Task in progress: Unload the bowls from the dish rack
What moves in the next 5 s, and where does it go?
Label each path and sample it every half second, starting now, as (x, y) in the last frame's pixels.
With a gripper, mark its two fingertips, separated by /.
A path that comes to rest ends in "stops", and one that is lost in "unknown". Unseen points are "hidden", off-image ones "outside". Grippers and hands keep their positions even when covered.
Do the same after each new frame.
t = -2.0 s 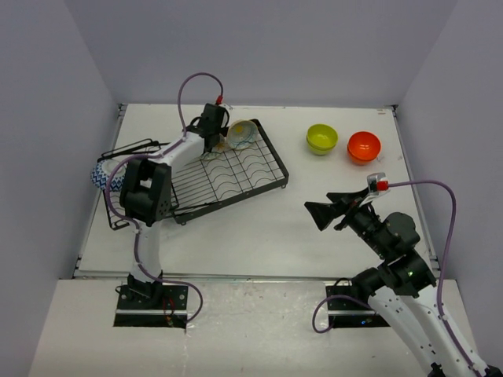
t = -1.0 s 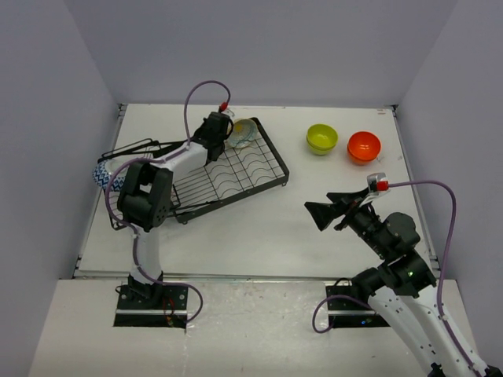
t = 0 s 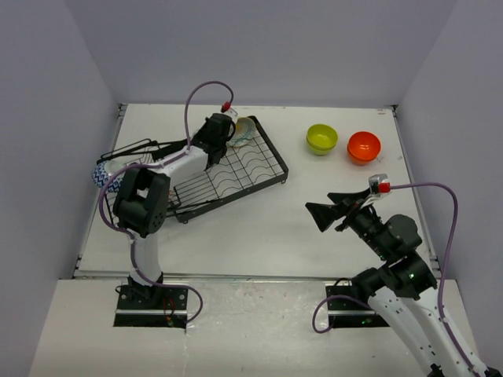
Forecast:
white bowl with orange flower: (215, 142) (204, 131) (195, 118) (210, 126) (239, 147) (265, 169) (290, 183) (309, 183) (317, 182) stops
robot's left gripper: (195, 134)/(195, 135) (195, 120)/(195, 120) (189, 111)/(189, 111) (195, 120)/(195, 120) (241, 168)/(241, 168) (249, 169)/(249, 169) (216, 153)/(246, 156) (203, 144)/(232, 144) (211, 123)/(239, 128) (224, 120)/(242, 134) (230, 119)/(235, 125)
robot's right gripper: (307, 202)/(327, 193) (308, 203)/(328, 194) (308, 203)/(328, 194) (304, 197)/(325, 191) (272, 163)/(297, 162) (281, 186)/(282, 186) (326, 181)/(326, 181) (329, 188)/(329, 188) (331, 173)/(354, 184) (332, 181)/(355, 184) (327, 186)/(348, 186)

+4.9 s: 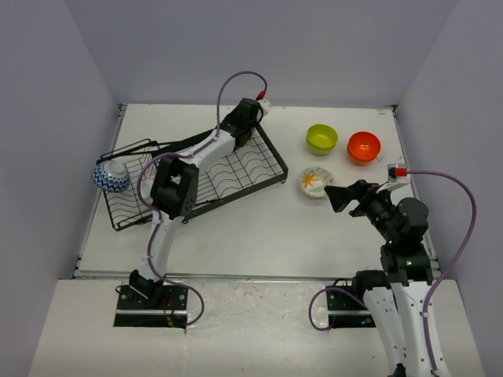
teal patterned bowl with yellow centre: hidden (240, 132) (240, 132) (242, 129) (243, 123) (252, 119) (267, 144) (279, 171) (299, 167) (325, 174) (320, 177)
robot's left gripper: (229, 119)/(237, 126) (231, 121)/(231, 121) (232, 121)/(233, 121) (235, 119)/(236, 120) (235, 115)/(235, 115) (238, 110)/(238, 111) (255, 148)/(256, 148) (263, 174)/(263, 174) (249, 165)/(273, 166) (184, 148)/(212, 155) (163, 180)/(192, 190)
robot's right gripper: (327, 186)/(349, 186) (326, 187)/(347, 185) (326, 187)/(348, 185) (327, 187)/(348, 185) (327, 187)/(348, 185) (325, 187)/(347, 185) (294, 180)/(316, 177) (297, 173)/(298, 173) (311, 169)/(311, 169) (342, 180)/(342, 181) (332, 186)/(333, 186)

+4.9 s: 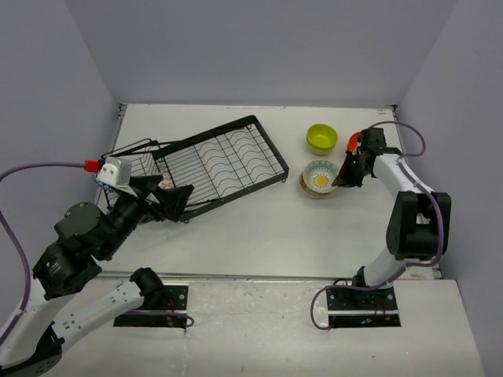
robot's left gripper: (163, 175)/(192, 185) (169, 187)/(198, 197) (168, 187)/(199, 190) (147, 175)/(179, 168) (98, 174)/(122, 152) (70, 190)/(94, 164) (119, 174)/(150, 167) stops
robot's right gripper: (334, 184)/(335, 185) (329, 186)/(332, 187) (326, 176)/(344, 185) (318, 170)/(344, 177) (294, 176)/(311, 178) (212, 170)/(222, 170) (182, 173)/(185, 176) (173, 181)/(176, 184) (171, 181)/(174, 185) (170, 182)/(172, 187) (167, 181)/(169, 187)

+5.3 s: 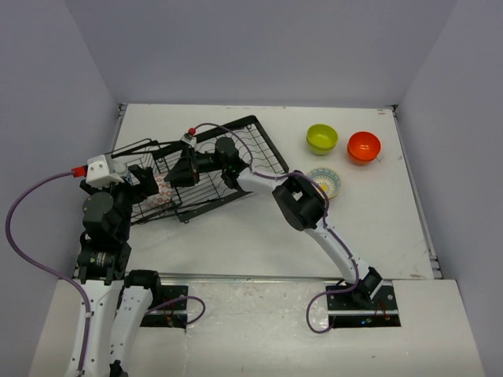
red lattice bowl with blue interior: (157, 191) (155, 193) (155, 194) (153, 192) (152, 189) (154, 184) (179, 161) (273, 159) (349, 167) (371, 190) (371, 190)
robot's left gripper: (118, 176)/(149, 167) (118, 176)/(149, 167) (117, 176)/(148, 167) (117, 176)/(148, 167) (117, 176)/(148, 167) (110, 180)/(141, 168) (96, 181)/(126, 166) (114, 187)/(144, 174) (117, 186)/(147, 175) (109, 193)/(138, 178) (109, 194)/(138, 177)
robot's right gripper: (165, 182)/(166, 187) (163, 187)/(164, 191) (162, 189)/(163, 191) (162, 188)/(162, 189) (161, 184)/(161, 184) (162, 181)/(162, 181) (183, 150)/(183, 150) (243, 157)/(243, 157) (349, 167)/(349, 167) (359, 186)/(359, 186) (352, 179)/(366, 182)

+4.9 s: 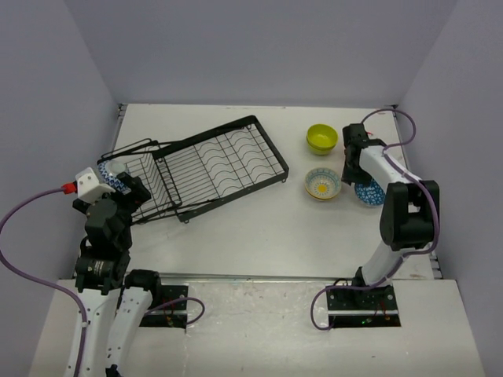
blue zigzag bowl with red interior: (112, 176) (112, 176) (112, 176) (113, 176) (113, 175) (113, 175) (114, 175) (117, 173) (120, 171) (128, 167) (133, 166)
robot's left gripper: (108, 194)/(137, 178) (109, 198)/(135, 178) (74, 196)/(88, 168) (77, 201)/(88, 175) (93, 197)/(99, 174) (91, 184)/(98, 163) (95, 178)/(101, 158) (99, 173)/(103, 156) (103, 171)/(106, 158) (111, 165)/(112, 156) (122, 161)/(123, 152)
robot's right gripper: (353, 184)/(364, 186) (338, 156)/(366, 164) (303, 167)/(322, 170) (295, 171)/(310, 171) (296, 173)/(309, 168) (294, 176)/(306, 170) stops

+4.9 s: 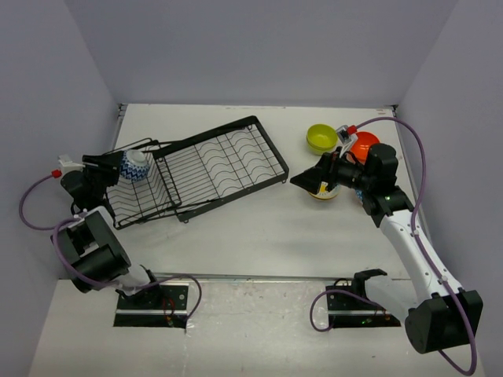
blue zigzag bowl with red interior: (133, 166) (133, 166) (129, 164) (136, 149) (204, 117) (268, 182) (269, 201) (271, 197) (321, 170) (378, 174) (374, 185)
robot's left gripper: (120, 161)/(122, 152) (126, 158)/(126, 153) (126, 152)/(127, 149) (127, 134)/(128, 131) (226, 122)/(229, 125) (279, 201)/(280, 206) (282, 217)/(283, 222) (277, 199)/(282, 223) (229, 160)/(260, 179) (169, 179)/(202, 181) (173, 188)/(205, 193)
robot's right gripper: (292, 179)/(304, 172) (291, 179)/(304, 172) (291, 179)/(304, 172) (291, 179)/(304, 172) (304, 159)/(323, 155) (289, 157)/(315, 149) (287, 199)/(290, 198) (280, 194)/(281, 194) (344, 171)/(345, 171) (391, 186)/(391, 187) (387, 197)/(387, 197)

